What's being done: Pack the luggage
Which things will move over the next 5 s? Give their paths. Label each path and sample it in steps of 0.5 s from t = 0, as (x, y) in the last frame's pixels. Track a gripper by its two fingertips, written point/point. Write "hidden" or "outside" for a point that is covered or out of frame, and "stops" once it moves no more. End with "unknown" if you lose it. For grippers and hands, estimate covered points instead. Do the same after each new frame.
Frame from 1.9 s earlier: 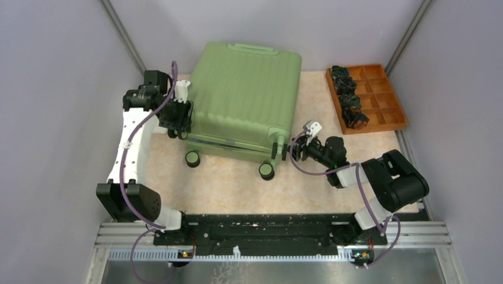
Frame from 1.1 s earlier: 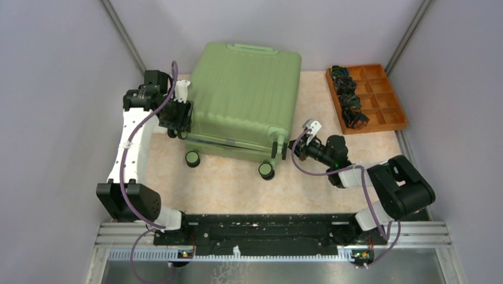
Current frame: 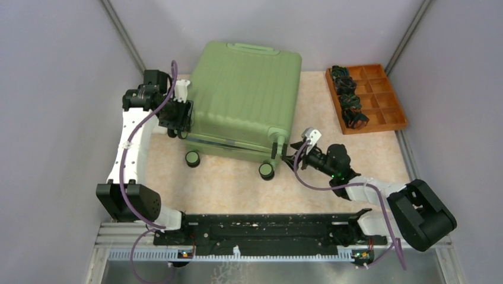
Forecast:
robot's left gripper: (179, 128)/(190, 130) (179, 124)/(190, 127) (178, 123)/(190, 126) (177, 124)/(189, 126) (176, 121)/(188, 123) (177, 123)/(188, 125) (177, 123)/(188, 125) (178, 121)/(189, 124) (180, 121)/(191, 124) (180, 115)/(191, 117) (181, 117)/(192, 119)
robot's right gripper: (281, 155)/(290, 145) (280, 150)/(289, 138) (281, 147)/(282, 145) (284, 144)/(284, 144) (285, 147)/(285, 146) (283, 148)/(283, 148) (281, 154)/(281, 154) (284, 159)/(284, 159) (285, 154)/(285, 154) (284, 159)/(284, 158) (281, 160)/(281, 160)

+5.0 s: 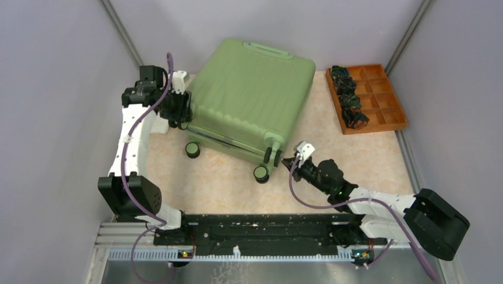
robot's left gripper: (181, 117)/(192, 119) (183, 117)/(193, 120) (188, 118)/(199, 120) (190, 112)/(200, 114) stops
robot's right gripper: (281, 160)/(282, 160) (278, 166)/(278, 166) (260, 178)/(268, 165) (296, 157)/(312, 148) (291, 152)/(299, 145) (289, 154)/(297, 145) (294, 152)/(304, 142) (292, 151)/(296, 146) (289, 151)/(292, 148) (293, 151)/(293, 151) (294, 152)/(294, 152)

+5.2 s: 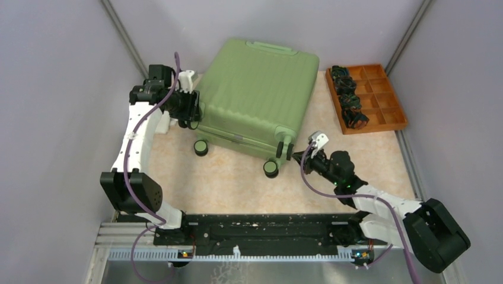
green hard-shell suitcase: (255, 100) (258, 102) (261, 105) (264, 107) (265, 107) (263, 107) (261, 106) (261, 106) (261, 106) (259, 104) (257, 102)
robot's left gripper: (191, 117)/(201, 120) (193, 116)/(203, 118) (195, 122)/(206, 125) (199, 133)/(211, 137) (200, 108)/(218, 119) (265, 147)/(261, 173) (286, 151)/(275, 168) (301, 148)/(290, 161) (299, 146)/(289, 156) (298, 144)/(289, 154) (292, 140)/(283, 151)
robot's right gripper: (292, 154)/(292, 154) (289, 160)/(289, 160) (271, 171)/(271, 171) (283, 164)/(296, 155) (291, 159)/(303, 154) (298, 150)/(313, 148) (305, 163)/(323, 165) (297, 167)/(317, 163) (296, 160)/(306, 155) (292, 159)/(302, 152) (296, 153)/(296, 153)

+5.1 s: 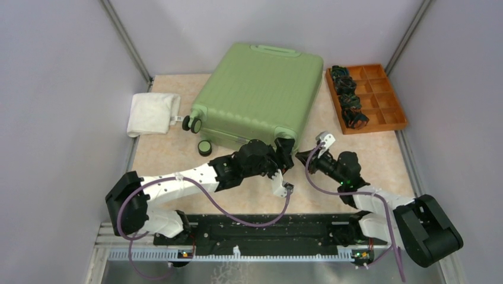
green hard-shell suitcase: (257, 102) (257, 102) (258, 101) (257, 101) (257, 100) (256, 99) (255, 97) (258, 97) (261, 96) (266, 97) (271, 98)
robot's left gripper: (292, 139)/(283, 151) (292, 140)/(283, 151) (294, 137)/(284, 149) (294, 136)/(284, 148) (294, 134)/(284, 146) (293, 129)/(283, 143) (293, 125)/(285, 140) (292, 122)/(286, 138) (288, 110)/(284, 125) (281, 87)/(281, 88) (208, 59)/(225, 78)
robot's right gripper: (296, 153)/(297, 153) (296, 156)/(296, 156) (294, 155)/(294, 155) (291, 155)/(291, 155) (296, 157)/(296, 157) (289, 154)/(289, 153) (282, 164)/(282, 164) (281, 163)/(295, 155) (294, 157)/(305, 151) (301, 152)/(313, 147) (312, 145)/(324, 143)

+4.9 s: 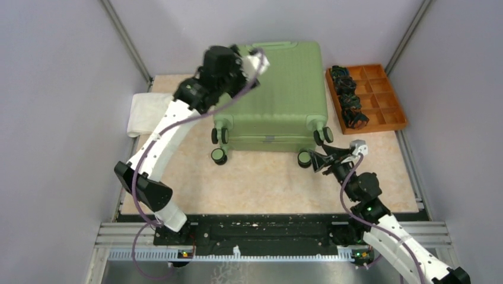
green hard-shell suitcase: (271, 98) (272, 95) (273, 92) (269, 91) (262, 92) (251, 94) stops
robot's left gripper: (228, 63)/(242, 84) (167, 101)/(186, 109) (183, 122)/(199, 127) (203, 125)/(217, 131) (204, 139)/(217, 143) (185, 153)/(201, 156) (179, 123)/(199, 130) (191, 130)/(208, 136) (202, 137)/(219, 142) (203, 134)/(220, 138) (205, 133)/(208, 133)
robot's right gripper: (310, 148)/(323, 144) (323, 133)/(334, 134) (343, 95)/(349, 99) (332, 83)/(336, 86) (309, 80)/(313, 82) (296, 89)/(302, 91) (301, 133)/(318, 133) (296, 136)/(311, 129) (292, 135)/(304, 125) (294, 131)/(302, 124) (297, 130)/(300, 127)

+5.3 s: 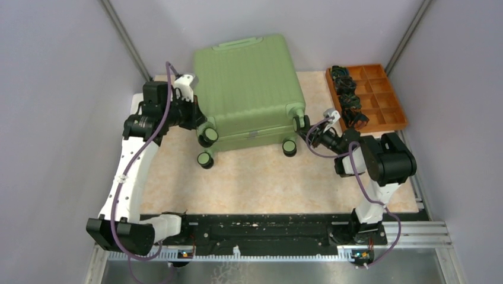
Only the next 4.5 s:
robot's left gripper: (205, 119)/(205, 119) (196, 130)/(215, 136) (201, 144)/(218, 149) (201, 139)/(211, 140) (198, 137)/(210, 138) (195, 132)/(207, 133) (195, 131)/(207, 133) (193, 129)/(205, 131) stops
robot's right gripper: (297, 130)/(299, 128) (301, 128)/(301, 128) (301, 127)/(308, 122) (299, 127)/(306, 121) (297, 127)/(300, 123) (296, 128)/(300, 123) (295, 128)/(298, 125) (295, 130)/(297, 128) (301, 125)/(309, 121) (299, 128)/(305, 120)

